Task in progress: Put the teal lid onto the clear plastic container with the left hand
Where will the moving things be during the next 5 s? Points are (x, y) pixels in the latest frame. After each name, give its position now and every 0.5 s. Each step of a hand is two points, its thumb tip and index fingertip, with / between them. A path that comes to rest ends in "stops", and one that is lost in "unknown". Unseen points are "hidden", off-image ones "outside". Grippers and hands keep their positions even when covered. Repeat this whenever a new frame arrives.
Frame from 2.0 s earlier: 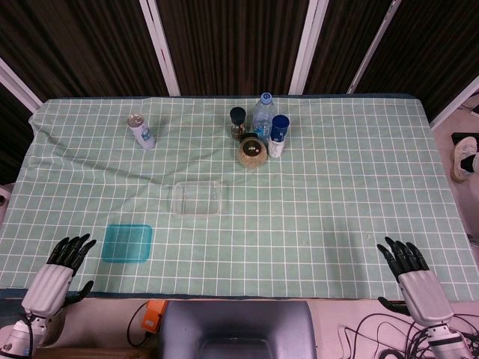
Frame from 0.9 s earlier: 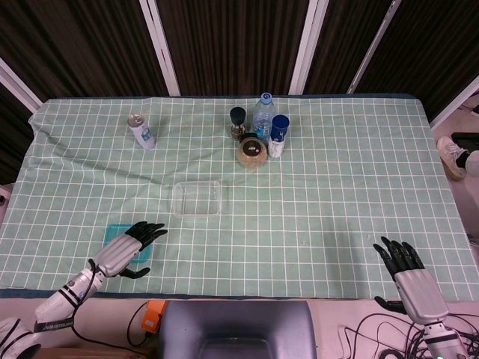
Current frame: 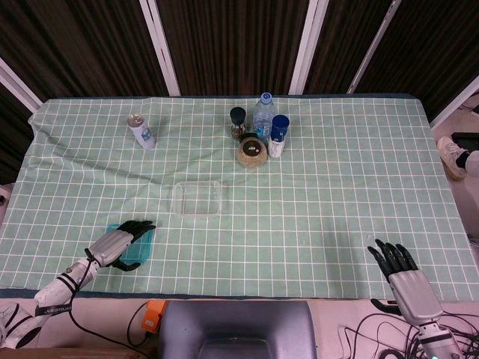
teal lid: (127, 243) (127, 243) (126, 242) (126, 244) (129, 246) (130, 237) (148, 216) (175, 200) (189, 194) (194, 195) (198, 199)
left robot hand: (140, 264)/(156, 227) (137, 263)/(152, 227) (135, 263)/(150, 227) (137, 264)/(150, 227) (137, 266)/(151, 231) (137, 257)/(151, 221) (156, 238)/(171, 201) (184, 221)/(198, 186) (201, 211)/(211, 177) (209, 212)/(217, 179) (212, 218)/(221, 184)

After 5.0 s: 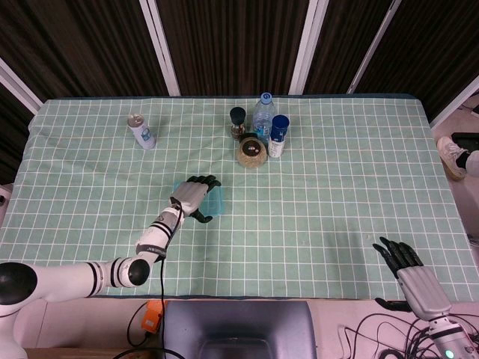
left robot hand: (212, 218)/(221, 184) (212, 220)/(223, 187) (210, 219)/(222, 187) (208, 219)/(220, 186) (209, 218)/(222, 186) (209, 218)/(222, 187) (209, 219)/(222, 187) (207, 219)/(220, 187) (205, 219)/(218, 187) (201, 221)/(215, 185) (201, 222)/(214, 185)

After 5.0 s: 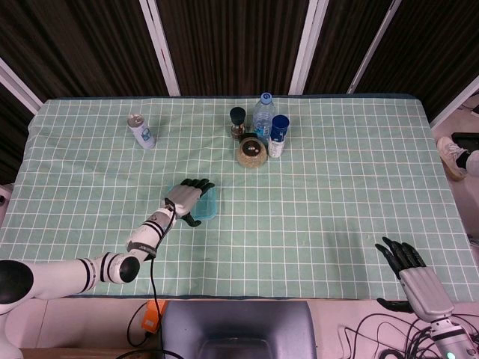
left robot hand: (201, 222)/(214, 185) (200, 227)/(218, 188) (182, 222)/(198, 193) (181, 223)/(198, 194) (181, 222)/(197, 194) (181, 223)/(198, 195) (182, 223)/(200, 195) (184, 224)/(204, 195) (181, 232)/(201, 204) stops

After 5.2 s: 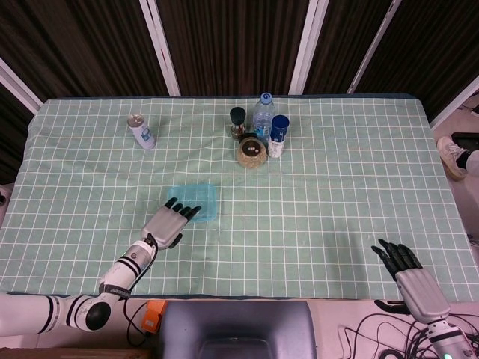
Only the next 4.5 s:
left robot hand: (181, 235)/(201, 207) (180, 235)/(201, 207) (180, 235)/(200, 208) (180, 235)/(200, 208) (180, 234)/(201, 208) (178, 235)/(198, 207) (175, 235)/(195, 208) (175, 235)/(195, 208) (176, 231)/(197, 203) (150, 236)/(166, 202)

